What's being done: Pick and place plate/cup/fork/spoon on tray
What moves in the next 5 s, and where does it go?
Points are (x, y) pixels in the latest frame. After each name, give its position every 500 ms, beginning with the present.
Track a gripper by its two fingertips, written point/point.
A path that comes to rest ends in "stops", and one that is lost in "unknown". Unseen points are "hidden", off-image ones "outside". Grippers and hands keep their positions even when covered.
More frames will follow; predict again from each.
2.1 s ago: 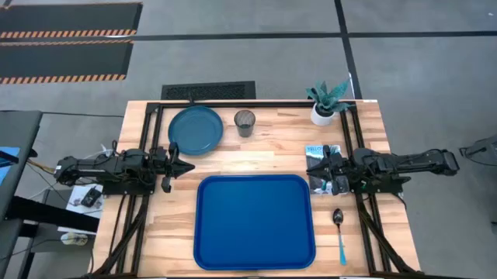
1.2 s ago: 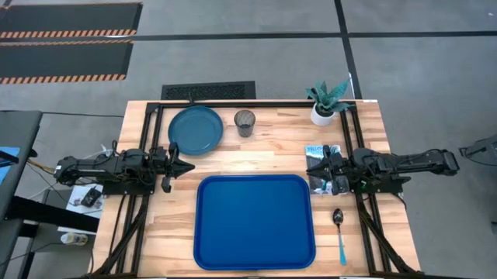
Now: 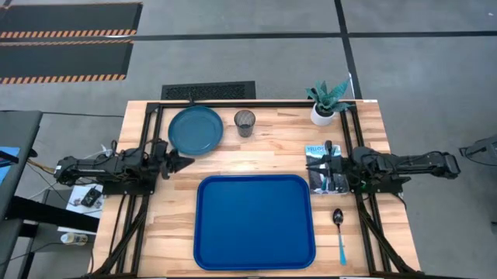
iridescent metal fork: (328, 169) (328, 169) (328, 169) (328, 169) (328, 169) (328, 169) (328, 169) (322, 172) (314, 177) (305, 182) (296, 193)
robot's left gripper: (194, 161)/(194, 161) (186, 138)/(186, 138) (168, 112)/(165, 113) (185, 104)/(187, 108) (188, 105)/(191, 107) (190, 103)/(192, 105) (190, 104)/(193, 106) (190, 106)/(194, 108) stops
robot's right gripper: (306, 168)/(306, 164) (322, 145)/(321, 142) (330, 112)/(330, 109) (326, 131)/(329, 130) (324, 163)/(337, 164) (319, 166)/(332, 168) (319, 168)/(331, 170) (321, 170)/(325, 171) (321, 169)/(321, 169) (304, 173)/(304, 173) (286, 208)/(287, 208)

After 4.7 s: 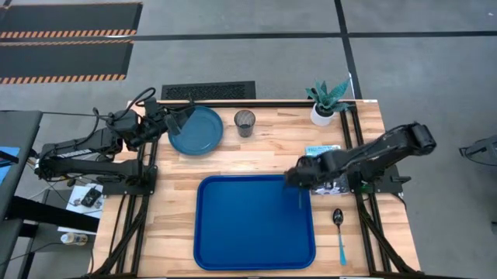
iridescent metal fork: (301, 184) (292, 199) (283, 213) (278, 223) stops
robot's left gripper: (190, 106)/(194, 108) (193, 112)/(196, 114) (193, 114)/(197, 117) (194, 115)/(198, 119) (194, 115)/(198, 119) (194, 115)/(198, 119) (194, 115)/(198, 119) (195, 117)/(198, 121) stops
robot's right gripper: (298, 186)/(298, 186) (280, 219)/(281, 219) (271, 228)/(272, 228) (275, 226)/(277, 226) (276, 228)/(278, 228) (275, 228)/(278, 228) (282, 220)/(285, 220) (319, 219)/(332, 217) (331, 237)/(344, 235) (331, 235)/(343, 234) (321, 227)/(333, 227)

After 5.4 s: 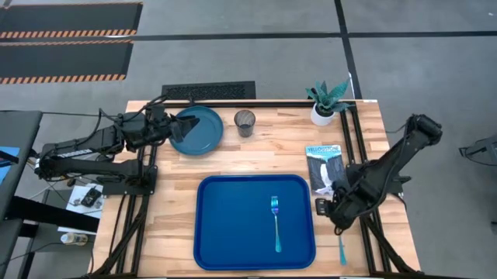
iridescent metal spoon: (340, 236) (340, 236) (340, 236) (340, 236) (339, 236) (340, 236) (325, 226) (308, 215) (298, 217) (294, 219) (292, 220)
robot's right gripper: (324, 215)/(335, 216) (336, 230)/(347, 228) (333, 233)/(344, 232) (334, 231)/(340, 231) (337, 231)/(337, 231) (338, 234)/(338, 234) (324, 221)/(325, 221) (304, 207)/(305, 207) (297, 212)/(298, 212) (289, 216)/(290, 215) (289, 215)/(291, 215)

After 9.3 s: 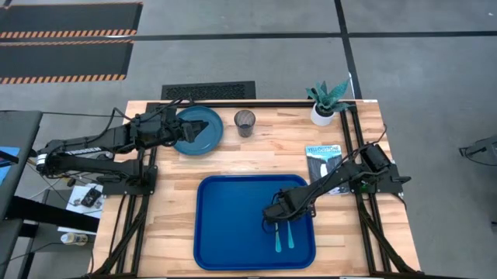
translucent gray cup: (245, 123) (245, 123) (245, 123) (245, 123) (245, 123) (245, 123) (245, 123) (245, 123) hidden hidden (222, 158)
robot's left gripper: (202, 121)/(207, 123) (202, 121)/(207, 123) (202, 121)/(207, 123) (202, 121)/(207, 123) (202, 121)/(207, 123) (201, 124)/(206, 126) (199, 127)/(205, 130) (196, 126)/(202, 128) (194, 127)/(201, 128) (179, 123)/(187, 123) (162, 122)/(170, 120)
robot's right gripper: (286, 216)/(288, 216) (285, 217)/(287, 217) (284, 218)/(289, 218) (280, 219)/(289, 218) (276, 193)/(284, 188) (261, 146)/(265, 138) (245, 132)/(247, 124) (244, 131)/(245, 124) (245, 134)/(245, 130) (235, 128)/(235, 127) (224, 155)/(224, 155)

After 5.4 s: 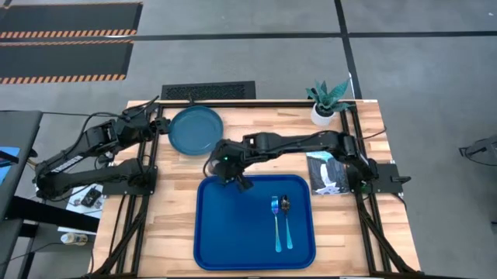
translucent gray cup: (220, 165) (223, 174) (224, 182) stops
robot's right gripper: (223, 173)/(223, 172) (223, 182)/(223, 181) (225, 194)/(225, 193) (227, 197)/(226, 195) (226, 197)/(225, 194) (226, 199)/(223, 192) (222, 201)/(218, 191) (214, 185)/(210, 171) (228, 139)/(229, 127) (218, 125)/(226, 120) (214, 130)/(223, 127)

